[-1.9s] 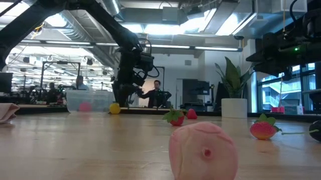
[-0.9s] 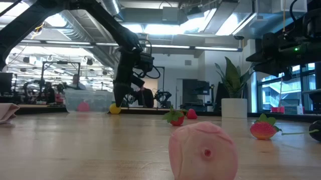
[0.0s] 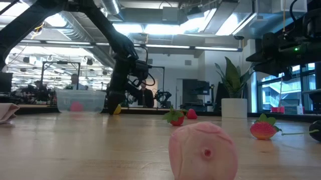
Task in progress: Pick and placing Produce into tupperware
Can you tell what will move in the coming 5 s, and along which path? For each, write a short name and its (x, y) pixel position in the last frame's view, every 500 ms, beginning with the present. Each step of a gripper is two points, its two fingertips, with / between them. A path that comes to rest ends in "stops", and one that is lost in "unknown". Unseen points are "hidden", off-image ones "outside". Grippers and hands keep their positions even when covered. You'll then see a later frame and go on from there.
yellow lemon: (115, 109) (115, 109) (116, 109) (117, 108) (121, 87) (116, 76) (105, 80) (94, 84) (87, 95) (81, 107) (74, 107)
robot's left gripper: (111, 108)/(112, 114) (113, 110)/(116, 115) (114, 111)/(116, 114) (114, 111)/(116, 114) (123, 94)/(126, 96) (104, 59)/(109, 60) (90, 74)/(96, 76) (85, 88)/(92, 91) (86, 88)/(92, 91) (84, 86)/(92, 91) (108, 66)/(115, 66)

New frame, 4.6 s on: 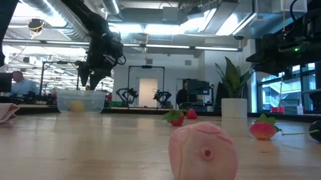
leafy red strawberry: (175, 118) (175, 118) (175, 118) (175, 118) (175, 118) (175, 118) (175, 118) (175, 118) (177, 113) (171, 85) (159, 42)
robot's left gripper: (84, 86)/(91, 91) (120, 56)/(125, 51) (148, 31)/(149, 19) (171, 64)/(171, 53) (180, 107)/(179, 109) (176, 119)/(176, 123) (178, 119)/(178, 122) (176, 122)/(177, 125) (177, 124)/(178, 126) (187, 79)/(187, 79) (158, 45)/(158, 46)
robot's right gripper: (245, 61)/(252, 68) (245, 61)/(252, 68) (245, 61)/(252, 68) (245, 61)/(252, 68) (243, 60)/(249, 68) (242, 60)/(245, 69) stops

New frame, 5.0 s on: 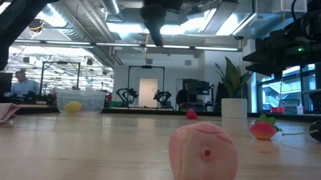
robot's left gripper: (158, 45)/(158, 46) (122, 29)/(123, 29) (97, 64)/(99, 66) (87, 89)/(90, 91) (86, 90)/(90, 92) (86, 90)/(90, 92) (91, 85)/(96, 87) (138, 33)/(135, 25) (157, 18)/(150, 6) (181, 22)/(170, 9) (197, 9)/outside

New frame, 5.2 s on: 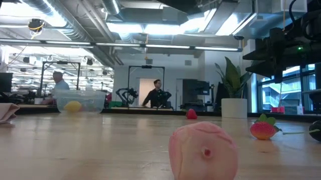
pale pink toy produce: (203, 154) (203, 154) (203, 154) (202, 154) (204, 155) (208, 154) (209, 153) (211, 153) (190, 86) hidden (109, 23)
robot's left gripper: (190, 6)/outside (233, 66)/(203, 50) (227, 121)/(208, 127) (210, 158)/(184, 179) (217, 150)/(198, 166) (219, 143)/(216, 156) (219, 144)/(215, 157) (215, 149)/(215, 152) (180, 33)/(181, 29) outside (108, 26)/(112, 27)

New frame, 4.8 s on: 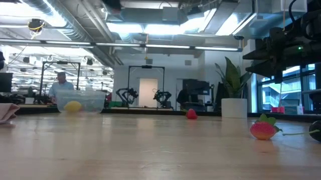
pale pink toy produce: (113, 7) (102, 46) (84, 84) (85, 92) (83, 108) stops
robot's left gripper: (116, 10)/(120, 11) (101, 50)/(104, 51) (82, 84)/(86, 87) (82, 93)/(86, 96) (82, 92)/(86, 96) (106, 64)/(111, 66) (135, 16)/(138, 13) (149, 18)/(150, 14) (147, 24)/(148, 21) (147, 25)/(148, 24) (147, 25)/(147, 24)
robot's right gripper: (242, 58)/(245, 70) (242, 58)/(245, 69) (242, 59)/(245, 69) (242, 59)/(245, 69) (242, 59)/(245, 69) (242, 58)/(245, 69) (249, 30)/(244, 44) (224, 41)/(220, 50) (193, 65)/(194, 72) (189, 84)/(191, 87) (191, 109)/(193, 109)

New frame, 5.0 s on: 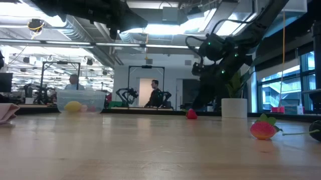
red strawberry: (191, 114) (191, 114) (191, 114) (188, 111) (152, 78) (118, 99) (112, 109) (111, 112) stops
robot's left gripper: (147, 25)/(147, 24) (147, 24)/(147, 24) (146, 26)/(147, 25) (146, 27)/(147, 24) (146, 27)/(148, 24) (144, 18)/(145, 14) (137, 7)/(138, 3) (137, 8)/(138, 5) (137, 11)/(138, 6) (136, 13)/(138, 4) (136, 19)/(137, 10)
robot's right gripper: (191, 109)/(193, 109) (189, 117)/(192, 116) (189, 116)/(192, 115) (188, 114)/(190, 115) (151, 72)/(152, 76) (112, 96)/(114, 99) (111, 106)/(114, 108) (113, 102)/(117, 107) (145, 44)/(145, 50) (201, 34)/(200, 40) (213, 32)/(212, 39)

